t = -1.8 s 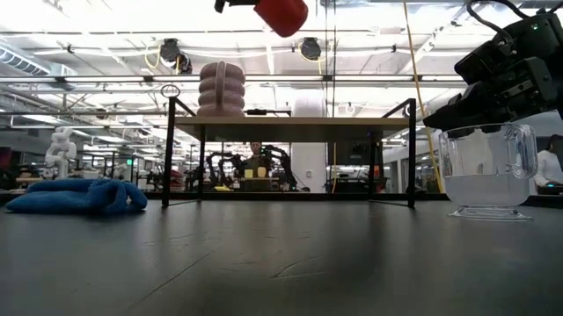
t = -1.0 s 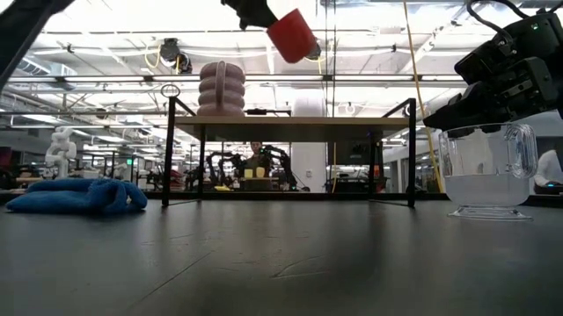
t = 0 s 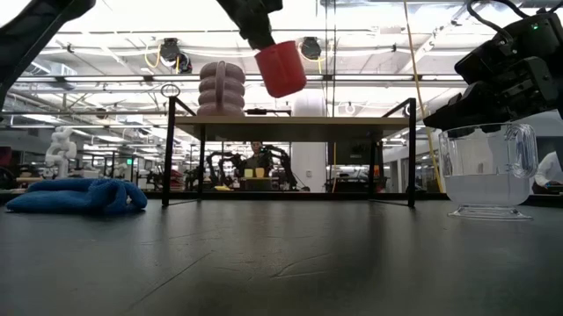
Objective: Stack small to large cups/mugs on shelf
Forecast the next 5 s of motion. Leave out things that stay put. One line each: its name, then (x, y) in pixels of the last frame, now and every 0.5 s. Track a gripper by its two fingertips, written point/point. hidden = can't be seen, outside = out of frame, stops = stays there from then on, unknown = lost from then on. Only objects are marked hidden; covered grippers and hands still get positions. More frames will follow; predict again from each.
red mug: (281, 69) (281, 68) (277, 88) (277, 92) stops
left gripper: (276, 60)/(274, 61) (276, 59)/(274, 61) (274, 78)/(272, 79) (274, 82)/(272, 84) (274, 83)/(272, 85) (274, 83)/(273, 85) (274, 83)/(274, 85) (274, 83)/(277, 86) (282, 68)/(286, 70) (250, 0)/(254, 6) outside

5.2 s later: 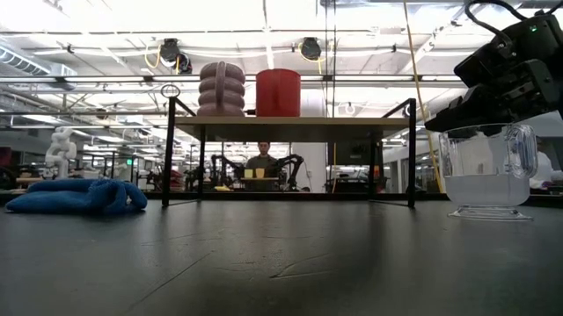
left gripper: outside outside (170, 56)/(173, 58) (161, 89)/(162, 91) (159, 95)/(161, 97) (157, 102)/(160, 104) (156, 106)/(158, 108) (155, 107)/(157, 109) (154, 106)/(157, 108) stops
right gripper: (427, 126)/(424, 125) (426, 125)/(423, 124) (426, 121)/(423, 120) (429, 110)/(423, 108) (438, 95)/(425, 88) (448, 81)/(427, 68) (457, 97)/(433, 79) (466, 127)/(440, 102) (470, 149)/(440, 115) (471, 154)/(445, 122) (473, 157)/(459, 143)

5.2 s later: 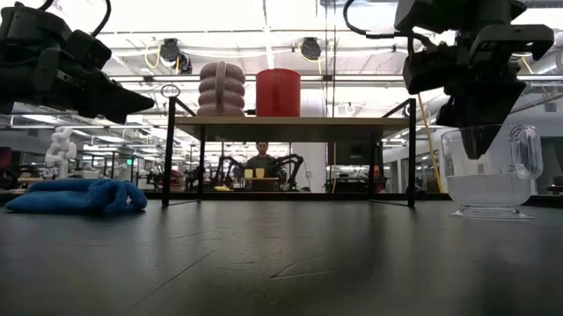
clear glass mug: (491, 171) (505, 157) (462, 106) (473, 108) (473, 112) (450, 94) (427, 77) (404, 51) (385, 29) (368, 30) (359, 48)
right gripper: (474, 159)/(467, 154) (478, 154)/(472, 151) (450, 99)/(445, 97) (467, 98)/(462, 97) (469, 104)/(464, 102) (450, 91)/(446, 89) (431, 79)/(428, 76) (408, 55)/(405, 51) (388, 33)/(385, 30) (370, 33)/(368, 31) (362, 49)/(359, 47)

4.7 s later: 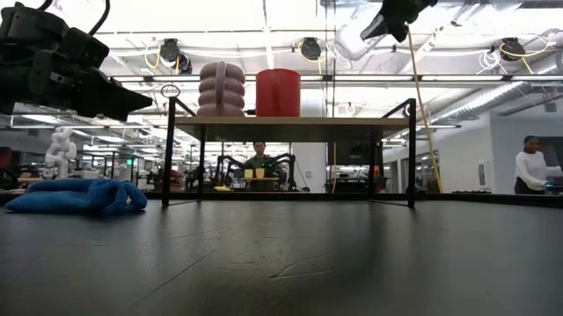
clear glass mug: (361, 36) (358, 57) (356, 77) (356, 86) (356, 95) (357, 95) (355, 91) (359, 93) stops
right gripper: (363, 39)/(361, 36) (361, 57)/(358, 54) (358, 75)/(355, 73) (358, 83)/(355, 81) (358, 91)/(355, 90) (359, 91)/(356, 90) (355, 90)/(352, 88) (359, 92)/(356, 90) (362, 97)/(360, 96) stops

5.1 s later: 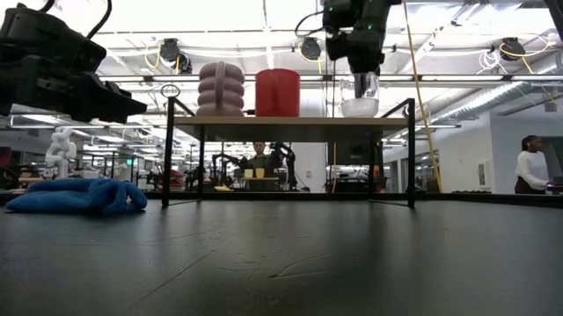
left gripper: (145, 107)/(148, 109) (143, 105)/(145, 107) (144, 104)/(146, 106) (147, 97)/(149, 99) (153, 93)/(156, 95) (154, 93)/(156, 95) (155, 91)/(157, 92) (156, 90)/(157, 91) (155, 89)/(157, 91) (152, 88)/(154, 90) (148, 87)/(150, 88)
right gripper: (358, 97)/(361, 96) (356, 98)/(363, 97) (344, 69)/(367, 50) (345, 39)/(369, 26) (383, 34)/(402, 26) (422, 71)/(428, 59) (422, 83)/(425, 79) (417, 94)/(420, 94) (423, 101)/(426, 101) (432, 97)/(434, 97) (440, 90)/(439, 88)

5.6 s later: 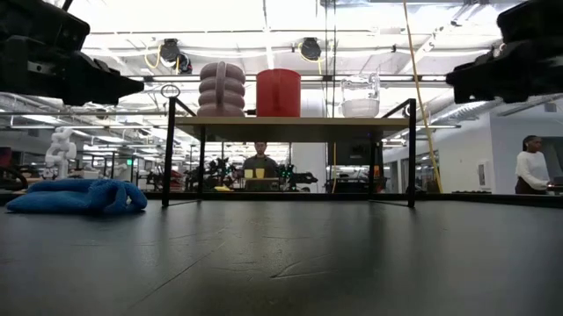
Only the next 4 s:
left gripper: (142, 85)/(144, 87) (141, 94)/(143, 96) (140, 90)/(142, 92) (129, 77)/(132, 78) (128, 71)/(131, 73) (129, 71)/(131, 73) (123, 72)/(126, 73) stops
right gripper: (449, 81)/(446, 77) (425, 54)/(423, 52) (430, 81)/(428, 79) (444, 60)/(441, 58) (452, 55)/(449, 54) (457, 57)/(454, 56) (459, 55)/(457, 54) stops

